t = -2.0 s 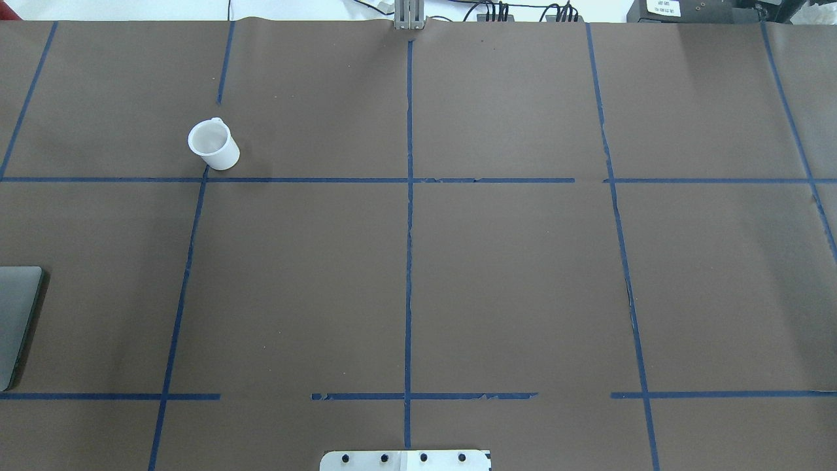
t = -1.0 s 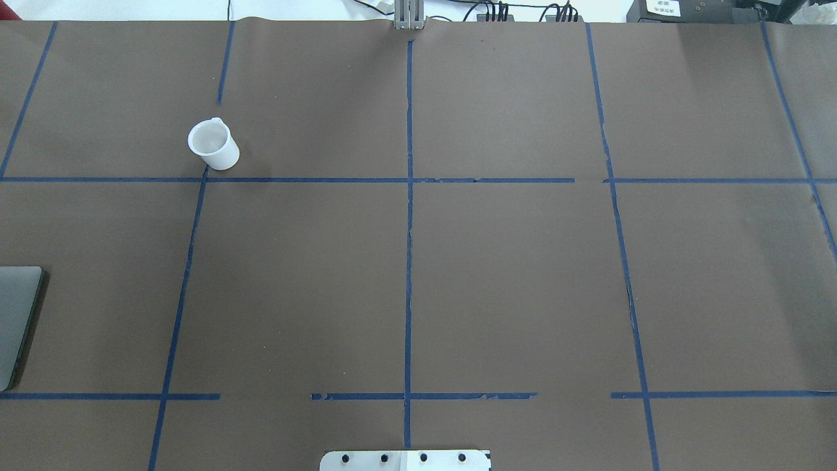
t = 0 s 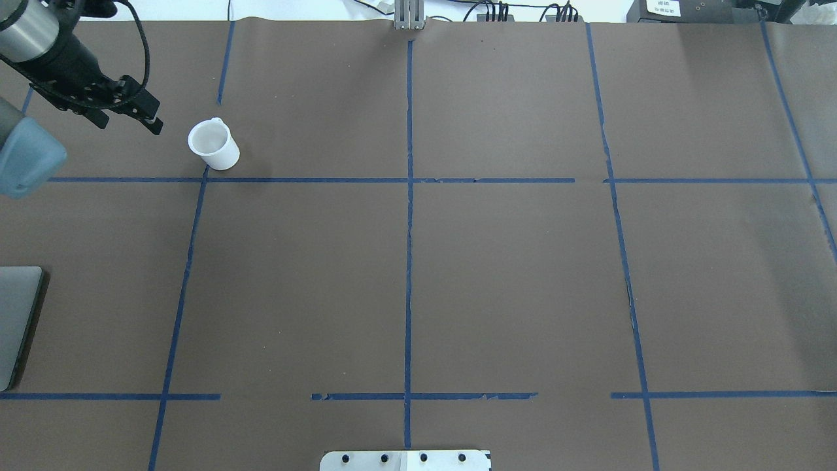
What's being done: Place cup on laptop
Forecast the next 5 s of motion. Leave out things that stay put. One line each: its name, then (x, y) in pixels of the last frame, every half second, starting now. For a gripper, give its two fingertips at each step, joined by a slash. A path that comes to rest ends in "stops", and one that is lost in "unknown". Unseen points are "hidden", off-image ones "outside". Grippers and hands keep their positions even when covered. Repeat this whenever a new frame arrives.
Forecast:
white cup: (214, 144) (214, 144) (214, 144) (214, 144) (214, 144) (214, 144) (214, 145) (210, 141) (188, 124) (121, 137) (52, 195)
robot's left gripper: (107, 120)/(152, 129) (152, 107)/(196, 114) (177, 97)/(220, 100) (193, 111)/(234, 115) (202, 124)/(240, 128) (205, 127)/(237, 130) (213, 129)/(231, 130) (218, 129)/(225, 129) (200, 106)/(207, 107) (144, 110)/(151, 110) (56, 172)/(63, 173)

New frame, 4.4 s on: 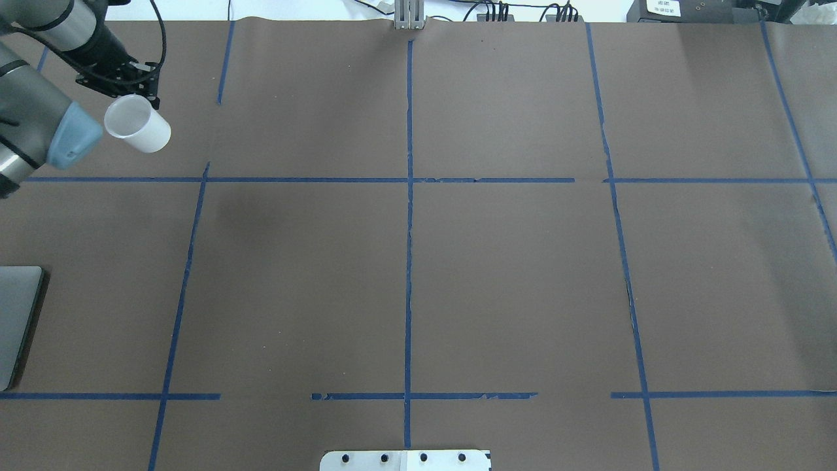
white cup: (137, 124) (67, 180) (3, 246) hidden hidden hidden hidden hidden hidden hidden hidden
robot's left gripper: (159, 104)/(166, 104) (77, 157)/(84, 157) outside outside outside outside outside outside outside outside outside

